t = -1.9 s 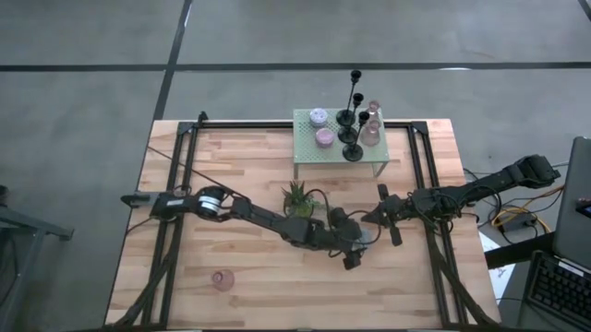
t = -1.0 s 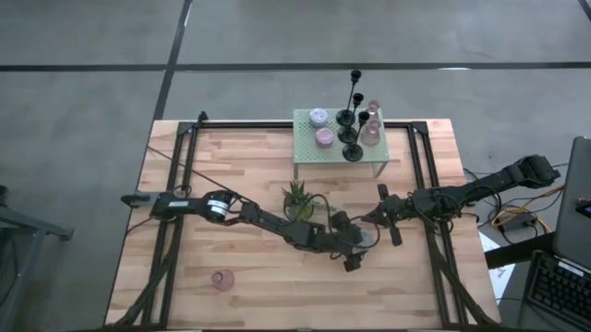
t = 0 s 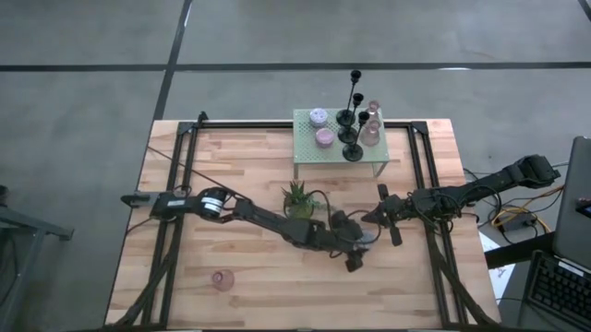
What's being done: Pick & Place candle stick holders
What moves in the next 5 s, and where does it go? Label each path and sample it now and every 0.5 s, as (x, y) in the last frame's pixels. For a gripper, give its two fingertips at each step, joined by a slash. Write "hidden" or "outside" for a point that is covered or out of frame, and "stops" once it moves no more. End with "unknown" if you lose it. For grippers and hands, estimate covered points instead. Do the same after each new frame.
light blue candle tin: (364, 240) (350, 210) (337, 180) (329, 161) (328, 154) stops
robot's left gripper: (363, 233)/(369, 251) (345, 222)/(353, 240) (326, 172)/(341, 184) (321, 152)/(337, 161) (318, 147)/(335, 154) (316, 144)/(333, 151) (318, 147)/(336, 155) (319, 147)/(339, 158) (313, 172)/(331, 187) (288, 218)/(305, 235) (243, 251)/(262, 267)

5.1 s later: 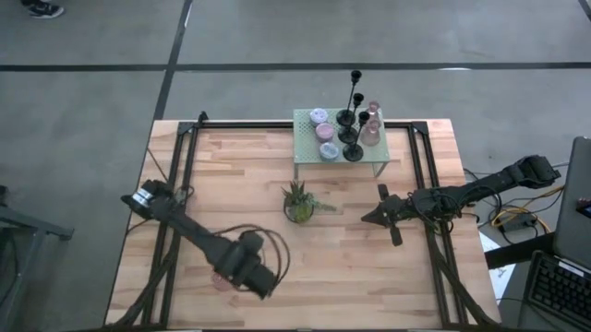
pink glass candlestick holder: (223, 279) (223, 279) (223, 279) (224, 278) (230, 275) (238, 272) (245, 268) (255, 263) (277, 255) (299, 246) (322, 242)
robot's left gripper: (237, 258)/(257, 274) (209, 287)/(232, 300) (213, 294)/(234, 306) (212, 292)/(232, 303) (220, 280)/(238, 294) (236, 266)/(251, 281) (246, 262)/(259, 274) (259, 255)/(267, 263) (286, 248)/(292, 256) (304, 234)/(309, 241) (332, 233)/(336, 240)

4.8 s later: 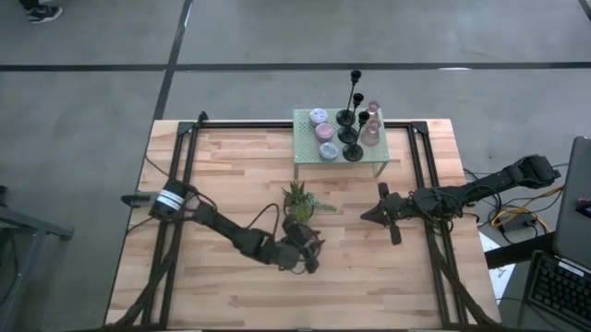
pink glass candlestick holder: (314, 243) (335, 241) (341, 243) stops
robot's left gripper: (321, 232)/(326, 239) (347, 231)/(351, 239) (353, 234)/(358, 244) (354, 231)/(362, 250) (353, 221)/(361, 243) (300, 211)/(307, 232) (265, 209)/(266, 230) (252, 201)/(252, 223) (241, 198)/(239, 220) (233, 197)/(230, 219) (234, 198)/(231, 219)
robot's right gripper: (361, 217)/(361, 217) (361, 220)/(361, 220) (362, 224)/(362, 224) (363, 225)/(363, 225) (364, 228)/(364, 228) (363, 232)/(359, 223) (354, 245)/(350, 233) (351, 247)/(347, 234) (352, 247)/(348, 234) (353, 248)/(349, 235) (348, 248)/(344, 230)

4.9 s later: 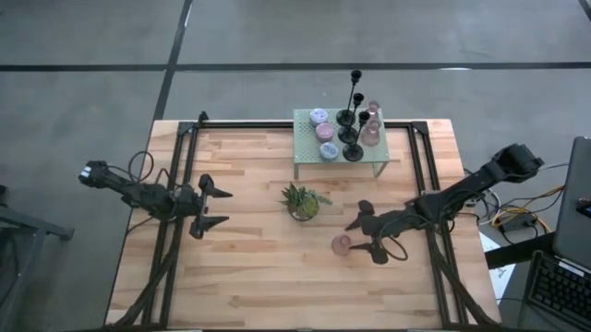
pink glass candlestick holder: (342, 245) (342, 245) (342, 245) (342, 245) (342, 245) (342, 245) (348, 241) (368, 210) (385, 173) (384, 157) (379, 152)
robot's right gripper: (350, 248)/(346, 232) (343, 252)/(339, 231) (343, 246)/(341, 235) (345, 244)/(343, 236) (345, 251)/(341, 232) (341, 249)/(339, 236) (345, 245)/(343, 235) (365, 215)/(365, 205) (387, 169)/(392, 160) (384, 154)/(390, 146) (377, 149)/(383, 141)

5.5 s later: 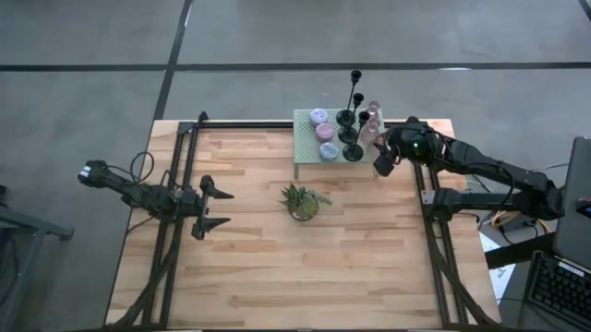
robot's right gripper: (373, 144)/(379, 136) (372, 143)/(378, 136) (371, 144)/(377, 136) (372, 142)/(378, 134) (373, 142)/(384, 129) (379, 156)/(385, 142) (402, 185)/(402, 184) (387, 186)/(387, 186) (374, 185)/(374, 185) stops

